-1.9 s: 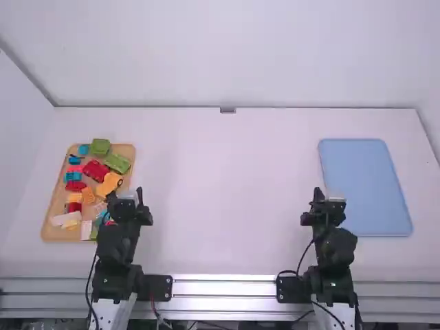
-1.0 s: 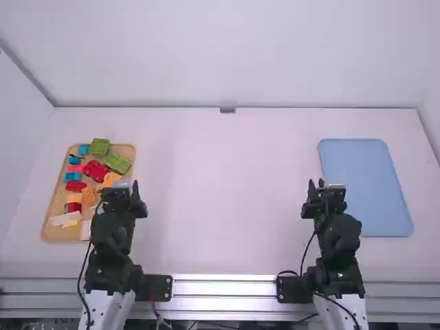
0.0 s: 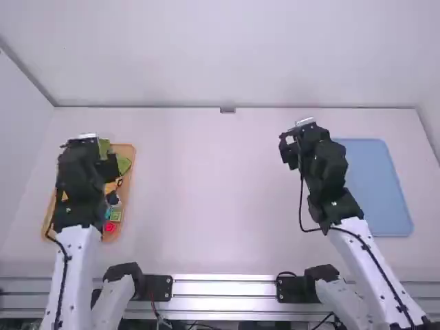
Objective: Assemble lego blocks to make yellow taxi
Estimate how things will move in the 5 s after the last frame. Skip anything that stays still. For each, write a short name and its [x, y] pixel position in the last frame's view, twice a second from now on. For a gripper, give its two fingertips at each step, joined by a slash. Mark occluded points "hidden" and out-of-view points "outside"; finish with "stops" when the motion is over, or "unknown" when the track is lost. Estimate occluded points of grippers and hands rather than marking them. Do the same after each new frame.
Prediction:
yellow lego car base with wheels: [109, 186] [109, 186] [109, 186] [109, 186] [109, 186] [109, 186] [109, 185] [118, 186] [156, 189] [195, 191] [226, 194]
robot's left gripper: [82, 160]/[111, 156] [64, 164]/[97, 166] [63, 164]/[91, 171] [81, 176]/[106, 182] [89, 186]/[110, 191] [93, 186]/[113, 191] [99, 187]/[117, 192] [101, 190]/[115, 193] [127, 160]/[140, 168] [207, 171]/[211, 186] [218, 189]/[220, 203]
robot's right gripper: [284, 136]/[311, 127] [271, 119]/[302, 106] [266, 117]/[298, 102] [267, 115]/[299, 101] [266, 114]/[298, 100] [264, 115]/[296, 100] [264, 115]/[296, 100] [264, 115]/[296, 100] [264, 116]/[296, 101] stops

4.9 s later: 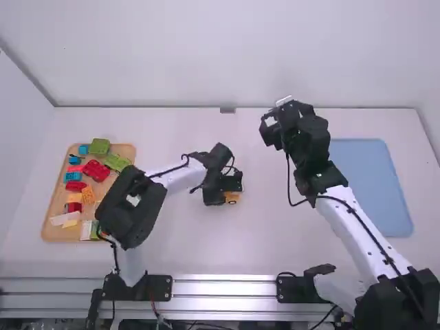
robot's left gripper: [218, 188]/[220, 203] [219, 183]/[220, 208] [207, 174]/[210, 200] [146, 145]/[173, 159] [84, 176]/[115, 161] [47, 215]/[70, 186] [54, 227]/[65, 196] [48, 218]/[59, 191] [60, 237]/[66, 219] [67, 235]/[72, 219] [74, 230]/[80, 215]

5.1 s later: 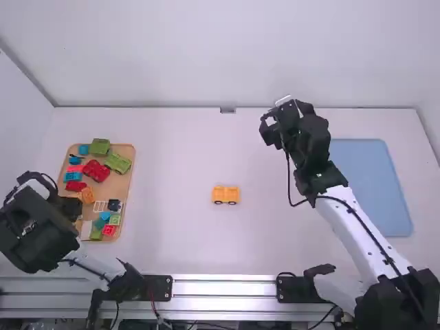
robot's left gripper: [74, 231]/[79, 216] [73, 235]/[79, 219] [73, 232]/[77, 219] [74, 232]/[78, 220] [75, 229]/[77, 222] [75, 226]/[77, 220] [64, 193]/[67, 187] [136, 138]/[142, 138] [205, 135]/[210, 139] [213, 132]/[217, 136] [212, 133]/[217, 137]
robot's right gripper: [264, 117]/[295, 102] [264, 117]/[295, 101] [264, 117]/[295, 101] [264, 117]/[295, 101] [264, 117]/[295, 101] [264, 117]/[296, 101] [247, 118]/[276, 97] [233, 114]/[252, 100] [223, 126]/[229, 115] [217, 132]/[222, 126] [212, 133]/[215, 129]

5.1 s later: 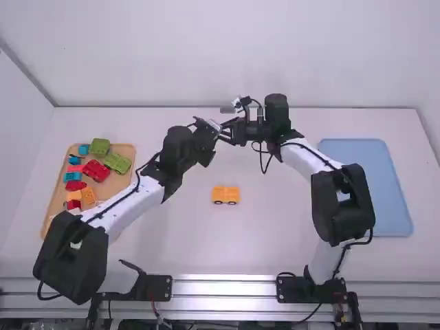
small yellow lego brick: hidden hidden [214, 128] [223, 122] [212, 125] [218, 134] [221, 143] [234, 158] [249, 176] [261, 190] [258, 191]
robot's left gripper: [212, 133]/[217, 137] [210, 131]/[218, 136] [186, 132]/[214, 140] [183, 123]/[205, 139] [193, 124]/[200, 145] [200, 133]/[205, 153] [193, 139]/[202, 157] [178, 130]/[198, 146] [168, 119]/[192, 135] stops
robot's right gripper: [212, 132]/[215, 129] [211, 131]/[213, 128] [217, 125]/[220, 122] [225, 123]/[225, 117] [213, 125]/[214, 120] [218, 134]/[220, 128] [220, 143]/[223, 136] [233, 157]/[239, 153] [253, 178]/[261, 177] [260, 185]/[267, 189] [260, 183]/[262, 190]

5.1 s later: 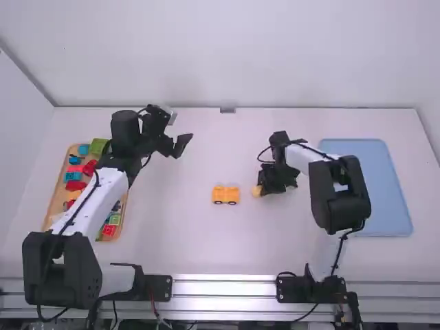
robot's left gripper: [169, 119]/[192, 135] [169, 120]/[192, 136] [169, 120]/[192, 136] [169, 120]/[192, 135] [169, 121]/[192, 136] [158, 122]/[184, 134] [159, 124]/[184, 136] [176, 130]/[195, 152] [181, 134]/[197, 157] [194, 143]/[207, 166] [206, 156]/[211, 181]
robot's right gripper: [260, 187]/[261, 193] [260, 189]/[261, 196] [259, 184]/[262, 200] [258, 178]/[263, 202] [262, 152]/[277, 176] [284, 118]/[306, 136] [250, 146]/[270, 138] [245, 164]/[245, 139] [255, 178]/[253, 155] [262, 182]/[262, 157] [259, 193]/[258, 168]

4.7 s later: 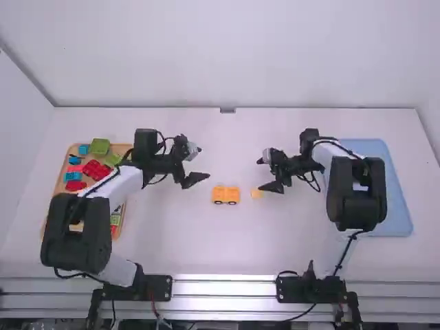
small yellow lego brick: [257, 193] [257, 193] [257, 193] [257, 192] [254, 185] [251, 177] [248, 170] [239, 179] [231, 190] stops
robot's left gripper: [202, 150]/[209, 175] [209, 156]/[214, 182] [219, 161]/[222, 187] [217, 169]/[219, 196] [223, 181]/[224, 206] [223, 187]/[223, 204] stops
robot's right gripper: [259, 188]/[257, 163] [258, 199]/[255, 176] [257, 198]/[256, 188] [257, 197]/[256, 191] [256, 188]/[254, 182] [252, 184]/[250, 178] [249, 174]/[248, 166] [235, 188]/[235, 180] [234, 194]/[235, 187] stops

